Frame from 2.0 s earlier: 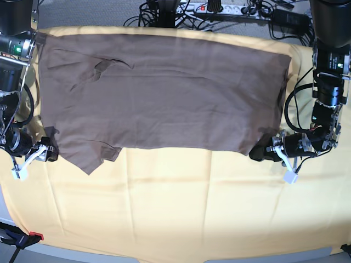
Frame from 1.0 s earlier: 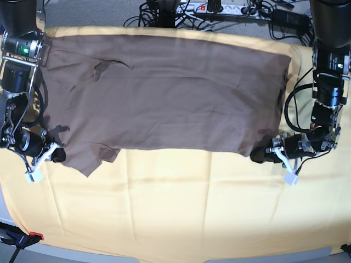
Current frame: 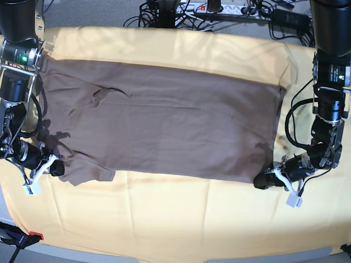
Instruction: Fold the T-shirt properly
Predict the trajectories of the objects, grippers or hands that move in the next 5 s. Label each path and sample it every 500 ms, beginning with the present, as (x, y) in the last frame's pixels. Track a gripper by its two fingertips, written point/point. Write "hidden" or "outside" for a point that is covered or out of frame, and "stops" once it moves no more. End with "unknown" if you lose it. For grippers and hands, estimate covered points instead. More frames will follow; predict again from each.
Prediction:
brown T-shirt: (155, 122) (154, 116) (152, 111) (151, 106) (151, 104) (150, 101) (151, 101) (151, 101) (150, 101) (152, 100) (152, 99)
robot's left gripper: (257, 187)/(257, 187) (256, 175)/(255, 175) (269, 156)/(269, 156) (263, 150)/(263, 150) (265, 124)/(264, 124) (270, 114)/(267, 111) (271, 112)/(264, 103) (271, 112)/(264, 103) (268, 114)/(262, 105) stops
robot's right gripper: (63, 178)/(62, 178) (60, 165)/(59, 165) (49, 154)/(48, 155) (52, 147)/(50, 147) (51, 142)/(50, 143) (52, 137)/(42, 141) (70, 147)/(57, 152) (82, 138)/(68, 143) (75, 150)/(74, 151) (87, 123)/(87, 123) (78, 94)/(73, 98)

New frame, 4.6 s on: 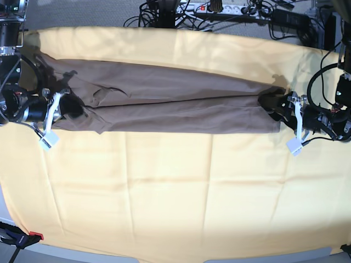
robot's left gripper: (269, 114)/(262, 105) (269, 115)/(262, 107) (301, 158)/(293, 151) (320, 158)/(312, 154) (321, 160)/(313, 155) (321, 159)/(314, 155) (317, 130)/(306, 128) (283, 112)/(273, 112) (260, 108)/(253, 107) (271, 113)/(271, 113) (263, 122)/(263, 121)
robot's right gripper: (84, 117)/(84, 117) (79, 92)/(70, 101) (77, 99)/(72, 107) (67, 122)/(67, 122) (84, 91)/(83, 92) (73, 109)/(72, 110) (74, 99)/(73, 99) stops

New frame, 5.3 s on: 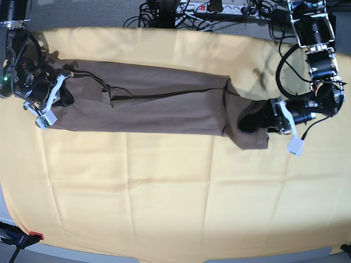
brown T-shirt: (146, 101) (127, 99) (123, 99) (120, 98) (120, 98) (120, 98) (119, 97) (108, 96) (81, 101) (101, 102) (113, 102)
robot's left gripper: (243, 129)/(243, 129) (191, 117)/(191, 116) (171, 122)/(165, 113) (158, 119)/(153, 106) (208, 132)/(208, 132) (264, 136)/(263, 136) (267, 136)/(267, 136) stops
robot's right gripper: (76, 101)/(75, 101) (76, 101)/(75, 101) (76, 101)/(75, 101) (79, 99)/(71, 105) (53, 136)/(39, 139) (41, 105)/(30, 103) (61, 99)/(53, 97) (42, 106)/(41, 106) (14, 121)/(13, 121) (69, 138)/(68, 139) (126, 128)/(124, 129)

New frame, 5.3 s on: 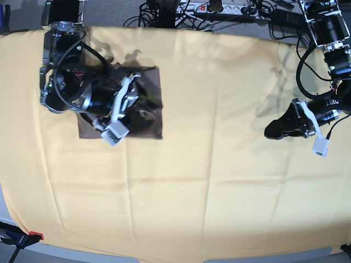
brown T-shirt: (120, 102) (122, 105) (122, 105) (122, 105) (123, 103) (125, 102) (126, 101) (126, 101) (126, 101) (126, 102) (127, 111)
robot's left gripper: (268, 136)/(267, 136) (268, 135)/(268, 135) (267, 132)/(267, 132) (267, 132)/(266, 132) (267, 132)/(266, 132) (267, 132)/(266, 132) (267, 132)/(267, 132) (215, 101)/(215, 100) (146, 52)/(146, 51) (138, 62)/(138, 61) (150, 103)/(150, 103)
robot's right gripper: (162, 109)/(148, 124) (126, 121)/(107, 141) (116, 116)/(99, 128) (126, 120)/(116, 127) (137, 115)/(135, 117) (177, 82)/(176, 84) (178, 98)/(171, 111) (126, 144)/(126, 145) (112, 156)/(111, 156) (106, 140)/(106, 141) (103, 126)/(103, 126)

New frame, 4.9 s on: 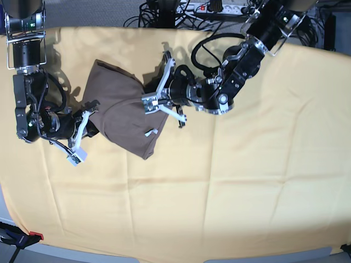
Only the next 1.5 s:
brown T-shirt: (127, 108) (126, 122) (129, 123) (129, 123)
robot's left gripper: (149, 94)/(149, 94) (159, 139)/(158, 138) (165, 146)/(165, 146) (193, 164)/(193, 164)
robot's right gripper: (103, 128)/(103, 128) (103, 112)/(103, 112) (79, 124)/(79, 124) (99, 106)/(98, 106)

